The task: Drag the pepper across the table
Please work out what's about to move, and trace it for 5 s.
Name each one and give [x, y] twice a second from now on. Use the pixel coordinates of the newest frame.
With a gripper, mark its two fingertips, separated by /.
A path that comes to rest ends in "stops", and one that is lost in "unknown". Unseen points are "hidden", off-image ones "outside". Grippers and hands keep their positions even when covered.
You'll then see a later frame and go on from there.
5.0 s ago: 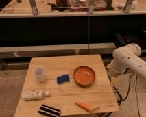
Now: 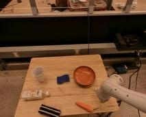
orange pepper: [86, 107] [85, 107] [85, 107] [84, 107] [84, 107] [83, 107] [83, 107] [83, 106] stops
robot's right gripper: [101, 108]/[93, 91] [99, 108]/[92, 91] [98, 108]/[91, 91] [98, 108]/[91, 91] [97, 108]/[90, 91] [96, 107]/[89, 91] [96, 107]/[89, 91] [96, 107]/[88, 91] [95, 107]/[88, 91] [93, 108]/[87, 92] [96, 110]/[92, 92]

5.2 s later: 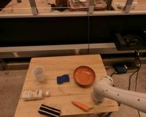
robot's right gripper: [95, 111]/[92, 93] [90, 113]/[85, 96] [88, 114]/[84, 96] [86, 114]/[84, 96] [86, 113]/[84, 95] [86, 112]/[84, 95] [86, 112]/[84, 94] [86, 111]/[84, 93] [86, 110]/[84, 93] [86, 109]/[84, 92] [86, 108]/[84, 91]

